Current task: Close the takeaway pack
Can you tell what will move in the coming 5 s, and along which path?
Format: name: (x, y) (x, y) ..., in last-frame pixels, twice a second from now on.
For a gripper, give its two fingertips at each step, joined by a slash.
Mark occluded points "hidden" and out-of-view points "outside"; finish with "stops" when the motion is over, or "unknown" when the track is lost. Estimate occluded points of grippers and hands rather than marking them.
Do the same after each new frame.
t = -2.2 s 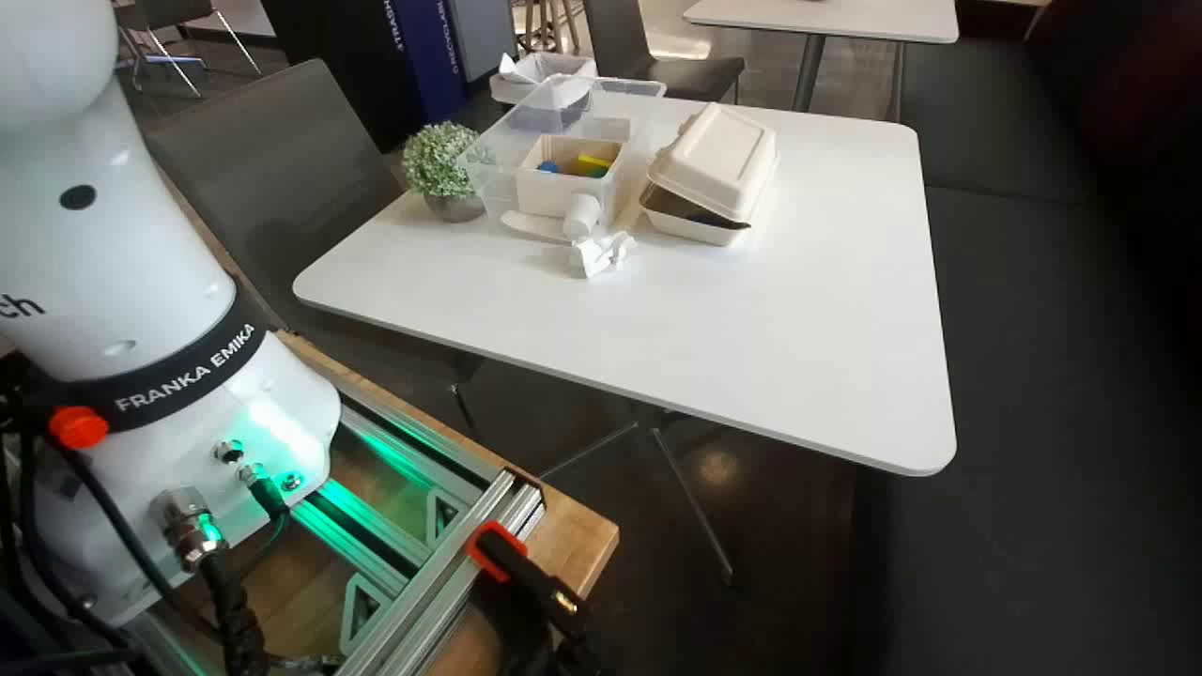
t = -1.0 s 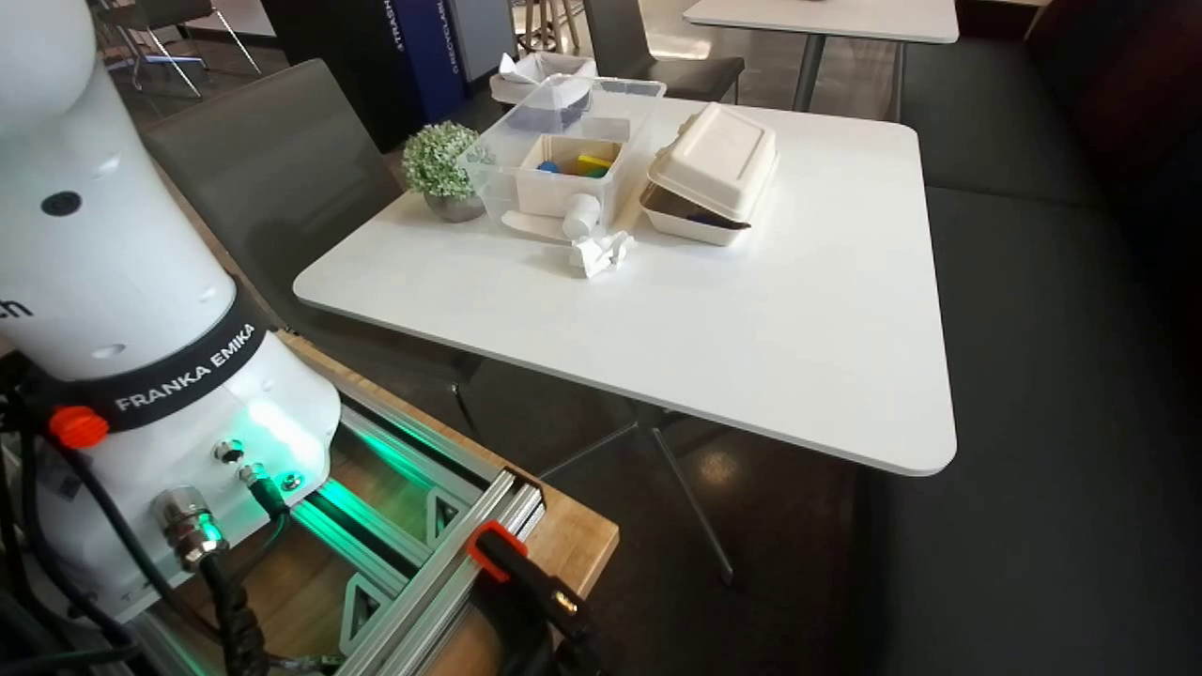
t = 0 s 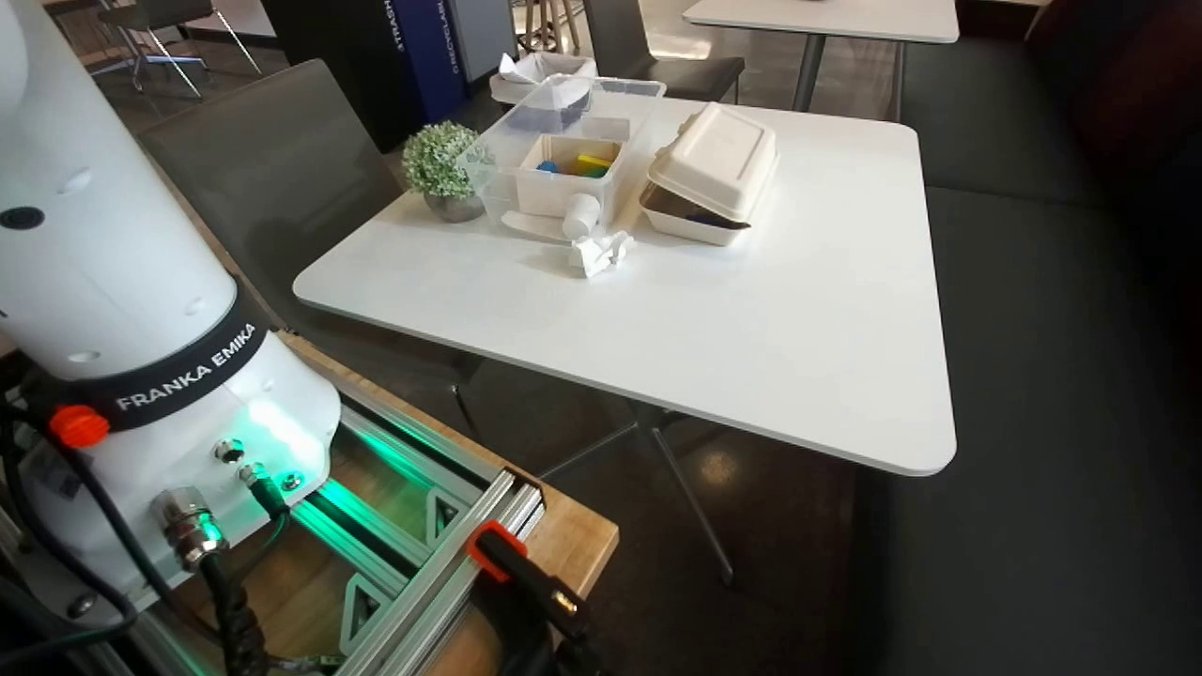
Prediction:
gripper: outside (619, 4)/outside (632, 27)/outside (639, 98)/(663, 61) (658, 122)/(683, 82) (666, 139)/(689, 100) (664, 150)/(686, 113) (674, 161)/(694, 124) (679, 176)/(697, 140) (677, 183)/(694, 148) (675, 181)/(689, 146)

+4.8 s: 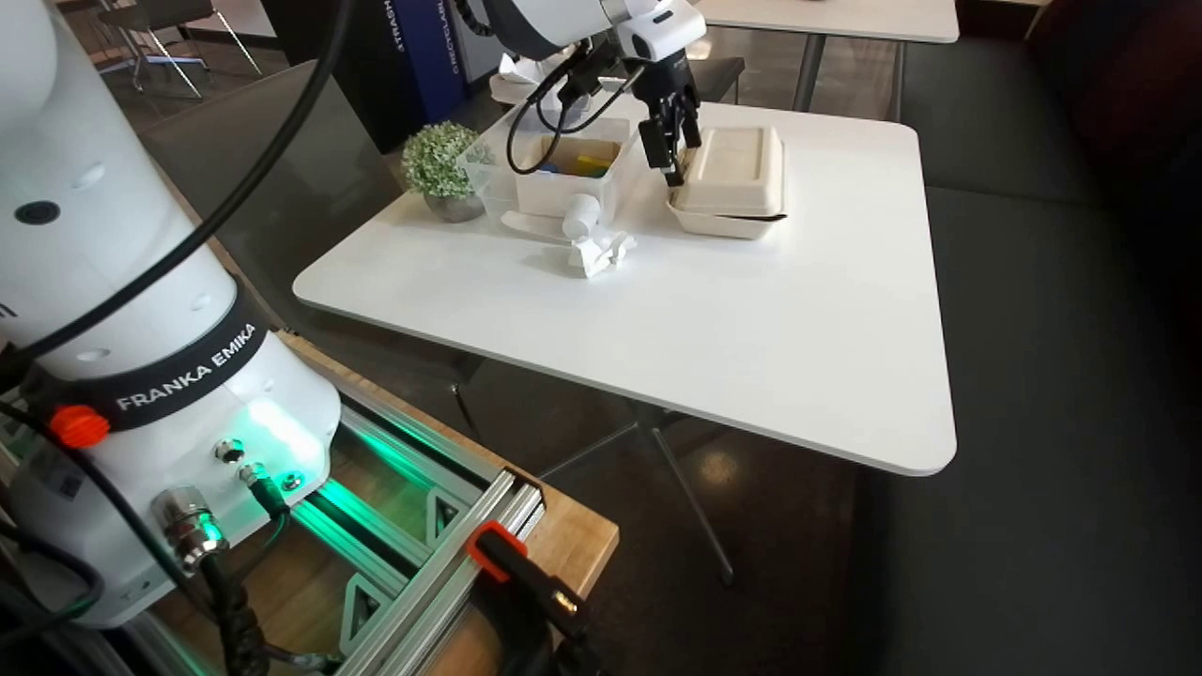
gripper: (677, 183)/(692, 148) (666, 174)/(679, 140) (662, 156)/(674, 121) (659, 133)/(661, 98) (662, 127)/(663, 92) (688, 113)/(687, 77) (697, 132)/(697, 97) (694, 140)/(698, 108) (683, 145)/(692, 114) (696, 123)/(708, 90) (710, 95)/(723, 61)

